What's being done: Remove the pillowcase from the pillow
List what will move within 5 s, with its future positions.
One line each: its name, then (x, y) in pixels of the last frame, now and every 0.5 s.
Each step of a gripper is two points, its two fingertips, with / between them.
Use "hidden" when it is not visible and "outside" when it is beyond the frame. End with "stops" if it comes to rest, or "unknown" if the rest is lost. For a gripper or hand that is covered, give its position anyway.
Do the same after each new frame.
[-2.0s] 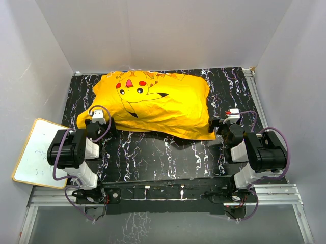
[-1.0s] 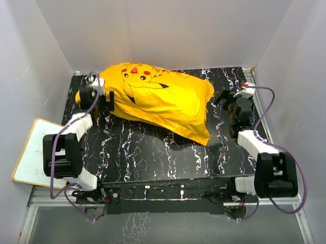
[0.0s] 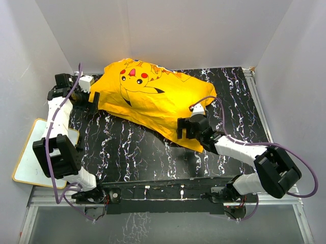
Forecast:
yellow Pikachu pillowcase: (157, 100) (155, 100) (156, 100) (154, 97) (152, 97) (149, 104) (150, 114) (160, 109) (159, 109) (157, 109) (155, 111)
white pillow: hidden hidden hidden hidden hidden hidden (152, 118) (160, 108) (159, 108) (159, 109) (156, 111)
robot's left gripper: (82, 106)/(99, 111) (81, 95)/(97, 101) (95, 104)/(98, 105) (99, 115)/(100, 115) (94, 101)/(95, 101) (84, 76)/(85, 76) (94, 68)/(95, 68) (102, 69)/(118, 73) (101, 74)/(118, 80) (98, 97)/(113, 101) (94, 100)/(104, 102)
robot's right gripper: (177, 131)/(194, 129) (183, 137)/(201, 137) (182, 140)/(193, 139) (204, 126)/(205, 126) (208, 109)/(209, 109) (217, 86)/(218, 86) (206, 74)/(207, 75) (206, 74)/(213, 79) (194, 74)/(208, 81) (180, 78)/(196, 81) (180, 96)/(195, 98)

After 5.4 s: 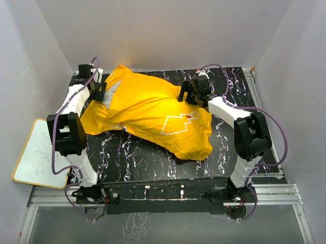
yellow Pikachu pillowcase: (152, 112) (150, 114) (148, 117) (145, 120) (146, 116) (149, 106) (173, 76) (184, 61) (178, 62) stops
white pillow: (154, 112) (151, 113) (149, 115) (145, 118) (145, 114) (148, 103) (169, 75) (179, 62) stops
robot's left gripper: (85, 97)/(99, 100) (93, 88)/(96, 89) (96, 78)/(107, 81) (108, 78)/(108, 78) (122, 54)/(123, 54) (139, 34)/(140, 35) (159, 32)/(160, 33) (145, 53)/(146, 53) (142, 41)/(143, 42) (148, 46)/(149, 46) (154, 43)/(155, 44)
robot's right gripper: (179, 99)/(193, 102) (175, 104)/(188, 107) (170, 114)/(184, 115) (163, 124)/(175, 122) (160, 136)/(171, 128) (152, 157)/(161, 147) (138, 118)/(151, 110) (152, 127)/(165, 117) (169, 91)/(184, 87) (167, 97)/(178, 90) (149, 81)/(162, 66)

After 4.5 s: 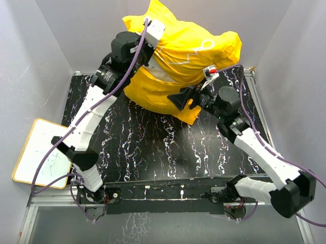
yellow Pikachu pillowcase: (179, 63) (180, 63) (180, 63) (179, 60) (179, 67) (180, 66) (176, 60) (168, 60) (162, 63) stops
white pillow: (177, 63) (177, 63) (177, 63) (176, 63) (176, 67) (177, 66) (174, 61) (167, 62) (162, 66) stops
robot's left gripper: (148, 46)/(149, 46) (154, 43)/(155, 44) (152, 42)/(153, 43) (151, 39)/(152, 40) (155, 48)/(155, 48) (159, 56)/(160, 56) (158, 56)/(159, 57) (155, 57)/(156, 57) (155, 54)/(156, 55) (162, 55)/(163, 55) (164, 56)/(165, 56)
robot's right gripper: (167, 96)/(179, 90) (149, 81)/(162, 66) (148, 90)/(157, 80) (149, 122)/(159, 107) (149, 93)/(165, 80) (150, 76)/(171, 67) (163, 65)/(184, 63) (161, 63)/(178, 62) (158, 85)/(172, 77) (161, 93)/(174, 79) (152, 76)/(168, 62)

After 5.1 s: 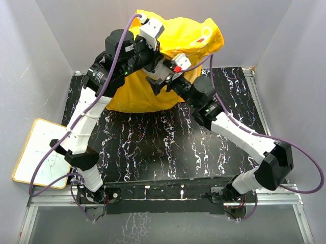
yellow Pikachu pillowcase: (162, 62) (162, 60) (162, 60) (156, 60) (157, 62) (163, 68) (168, 74) (163, 80) (161, 79) stops
white pillow: (162, 65) (162, 63) (162, 63) (157, 62) (157, 64) (164, 69) (169, 76) (165, 82) (163, 82) (162, 82) (160, 82)
robot's left gripper: (164, 56)/(165, 56) (165, 58)/(166, 59) (164, 59)/(165, 59) (161, 59)/(162, 60) (156, 55)/(156, 55) (152, 39)/(153, 40) (152, 45)/(153, 45) (149, 68)/(150, 68) stops
robot's right gripper: (145, 77)/(162, 62) (146, 69)/(166, 58) (149, 66)/(167, 56) (141, 62)/(160, 54) (152, 61)/(153, 60) (167, 76)/(168, 76) (176, 85)/(177, 84) (178, 98)/(182, 95) (168, 87)/(178, 65) (150, 99)/(153, 76) (146, 94)/(147, 84)

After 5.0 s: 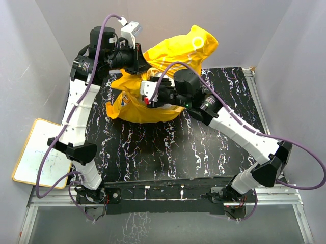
yellow Pikachu pillowcase: (158, 79) (155, 74) (158, 76) (154, 76) (144, 73) (132, 70) (124, 82) (124, 83) (127, 87) (128, 92) (129, 96)
white pillow: (160, 82) (156, 78) (159, 80) (158, 79) (146, 74) (134, 69) (126, 77) (127, 78) (129, 84) (130, 89) (130, 95)
robot's left gripper: (150, 67)/(151, 67) (144, 66)/(145, 67) (137, 71)/(138, 71) (126, 64)/(131, 67) (115, 61)/(127, 67) (74, 28)/(102, 37) (53, 43)/(87, 57) (111, 52)/(130, 72) (108, 61)/(126, 82) (123, 80)/(131, 91) (125, 85)/(126, 87)
robot's right gripper: (145, 95)/(147, 83) (150, 86)/(151, 84) (158, 92)/(159, 90) (179, 86)/(179, 85) (164, 91)/(165, 90) (148, 66)/(149, 65) (135, 62)/(136, 61) (136, 54)/(137, 53) (121, 71)/(122, 69) (115, 85)/(116, 82) (171, 59)/(181, 56)

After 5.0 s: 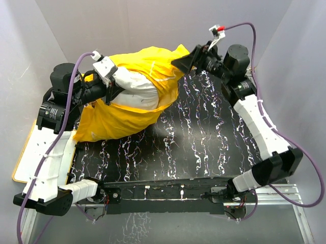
yellow Pikachu pillowcase: (129, 97) (130, 93) (129, 92) (129, 93) (129, 95) (136, 107) (129, 105) (124, 103) (121, 103) (121, 105) (127, 102)
white pillow: (130, 95) (131, 90) (131, 89) (131, 90) (133, 92) (132, 112) (130, 103) (128, 98) (126, 98) (127, 98) (139, 92)
robot's left gripper: (125, 85)/(126, 86) (123, 79)/(124, 80) (127, 82)/(128, 83) (127, 84)/(128, 85) (126, 95)/(126, 96) (114, 119)/(114, 121) (111, 100)/(112, 101) (115, 87)/(116, 88) (117, 91)/(118, 93) (118, 105)/(118, 107) (112, 103)/(113, 105)
robot's right gripper: (171, 61)/(181, 57) (151, 81)/(163, 67) (159, 67)/(168, 60) (159, 63)/(160, 62) (172, 45)/(173, 45) (205, 45)/(206, 45) (192, 64)/(204, 62) (158, 75)/(171, 59) (160, 70)/(172, 59) (160, 53)/(167, 49) (173, 49)/(179, 48)

